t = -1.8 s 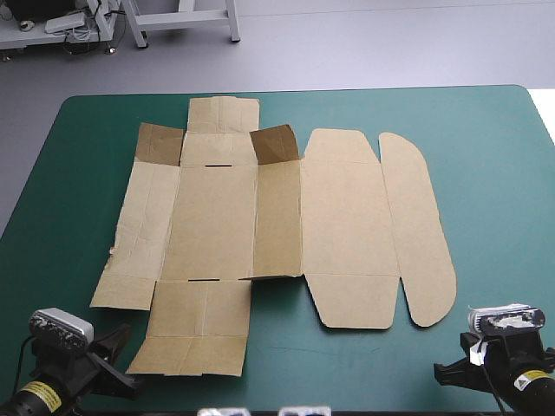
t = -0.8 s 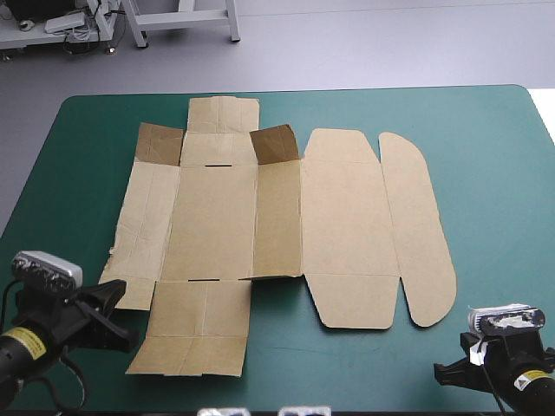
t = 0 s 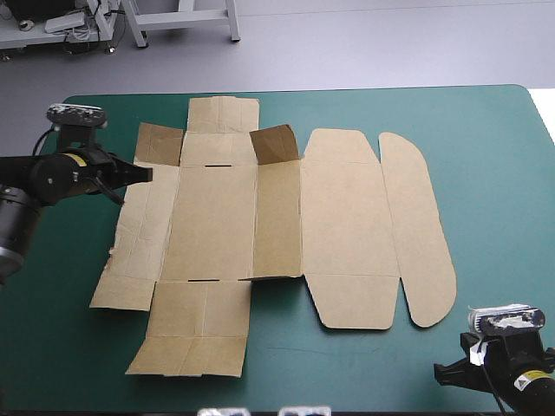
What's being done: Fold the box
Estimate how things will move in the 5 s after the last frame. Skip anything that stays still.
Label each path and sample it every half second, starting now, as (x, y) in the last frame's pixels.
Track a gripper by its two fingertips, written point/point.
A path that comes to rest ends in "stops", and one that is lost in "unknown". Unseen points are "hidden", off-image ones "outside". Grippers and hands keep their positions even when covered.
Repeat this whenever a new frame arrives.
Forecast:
brown cardboard box: (272, 236) (272, 236) (272, 236) (272, 236) (272, 236) (273, 236) (275, 235) (277, 235) (279, 239) (289, 249) (299, 258)
left gripper: (114, 163)/(116, 166) (77, 201)/(77, 206) (90, 224)/(90, 229) (96, 224)/(82, 234) (123, 230)/(98, 248) (152, 233)/(125, 249) (158, 237)/(142, 247) (159, 240)/(154, 244) (164, 233)/(160, 237) (196, 210)/(192, 211) (228, 186)/(225, 186)

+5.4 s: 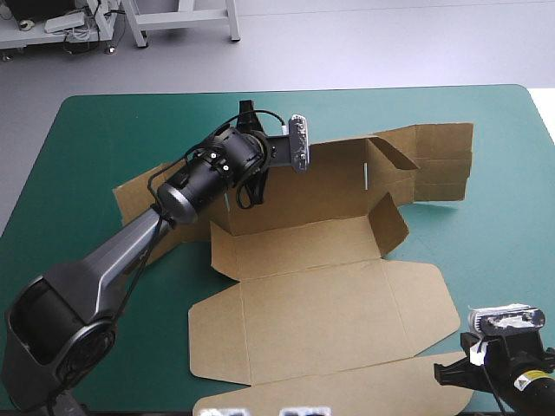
brown cardboard box: (308, 266) (318, 271) (328, 276) (338, 281) (338, 281) (338, 281) (338, 281) (332, 281) (326, 282) (321, 283) (321, 283)
left gripper: (255, 166)/(251, 165) (268, 169)/(265, 167) (280, 172)/(279, 169) (293, 175)/(293, 171) (293, 175)/(293, 171) (293, 176)/(293, 171) (293, 176)/(293, 172) (291, 177)/(291, 172) stops
right gripper: (461, 337)/(464, 335) (466, 320)/(469, 317) (471, 304)/(474, 300) (476, 287)/(479, 283) (465, 243)/(467, 242) (454, 200)/(456, 200) (443, 156)/(445, 159) (432, 175)/(433, 179) (420, 195)/(421, 199) (409, 215)/(410, 219) (402, 231)/(404, 236)

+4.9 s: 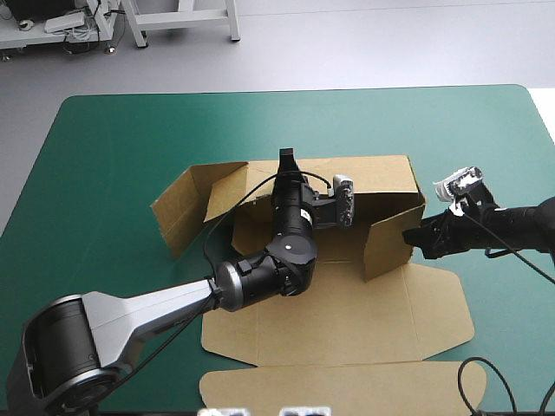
brown cardboard box: (321, 283) (321, 282) (328, 279) (329, 279) (328, 278) (330, 279) (333, 280) stops
left gripper: (287, 178)/(287, 173) (287, 177)/(287, 172) (289, 177)/(289, 172) (289, 182)/(290, 166) (295, 193)/(299, 158) (312, 203)/(318, 167) (334, 212)/(341, 184) (357, 221)/(364, 202) (257, 195)/(261, 179) (155, 168)/(155, 155) (53, 141)/(49, 131)
right gripper: (403, 233)/(405, 238) (397, 220)/(399, 225) (400, 202)/(401, 207) stops

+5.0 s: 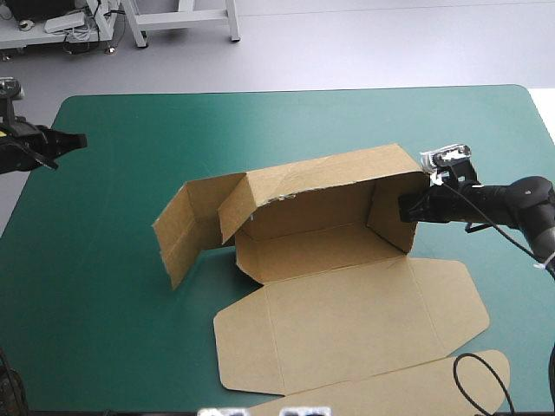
brown cardboard box: (335, 280) (309, 271) (302, 277) (305, 281) (307, 279) (310, 277) (310, 276) (310, 276) (310, 276) (309, 279) (294, 254)
left gripper: (50, 140)/(47, 130) (62, 160)/(59, 154) (67, 170)/(66, 166) (69, 174)/(68, 169) (69, 175)/(68, 171) (69, 175)/(68, 171) (71, 177)/(70, 173) (71, 178)/(70, 174) (72, 178)/(71, 173) (86, 187)/(86, 183) (77, 180)/(77, 176)
right gripper: (400, 200)/(401, 205) (386, 188)/(389, 192) (381, 198)/(385, 200) (376, 199)/(381, 201) (372, 188)/(377, 190) (371, 177)/(376, 178) (387, 131)/(393, 131) (399, 125)/(408, 127) (376, 176)/(391, 175) (364, 190)/(374, 189) (367, 159)/(371, 161)

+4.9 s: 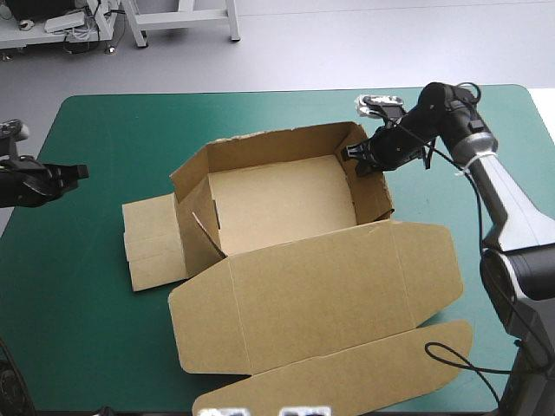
brown cardboard box: (298, 269) (276, 197) (250, 189) (271, 206) (287, 215) (283, 216) (276, 220) (270, 230) (269, 230) (258, 239) (234, 253)
left gripper: (77, 186)/(77, 182) (75, 156)/(74, 152) (64, 156)/(63, 152) (122, 139)/(121, 135) (158, 133)/(158, 129) (170, 135)/(169, 131) (179, 137)/(179, 133) (179, 141)/(178, 136) (182, 145)/(181, 139) (178, 163)/(177, 157) (152, 181)/(152, 176)
right gripper: (357, 172)/(362, 174) (401, 105)/(405, 109) (379, 101)/(383, 105) (379, 108)/(383, 113) (367, 109)/(371, 114) (360, 110)/(364, 114) (347, 112)/(350, 115) (336, 117)/(339, 121) (334, 119)/(338, 122) (313, 124)/(317, 127) (299, 148)/(303, 150)

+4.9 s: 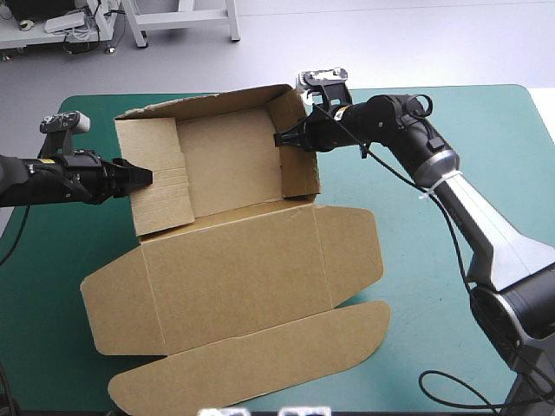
brown cardboard box: (232, 250) (243, 266) (276, 285) (276, 290) (276, 292) (277, 292) (279, 289) (279, 289) (279, 289) (279, 289) (285, 291)
left gripper: (151, 179)/(151, 174) (156, 186)/(158, 183) (197, 212)/(201, 210) (205, 212)/(209, 211) (209, 211)/(214, 209) (203, 217)/(219, 218) (202, 197)/(223, 198) (199, 156)/(214, 156) (143, 128)/(161, 125) (96, 197)/(103, 189) (94, 273)/(98, 264)
right gripper: (294, 144)/(298, 146) (318, 166)/(322, 167) (342, 189)/(347, 190) (346, 204)/(351, 204) (349, 208)/(354, 208) (347, 212)/(363, 210) (353, 189)/(369, 186) (358, 158)/(375, 156) (377, 139)/(393, 138) (363, 185)/(381, 183) (353, 216)/(368, 213)

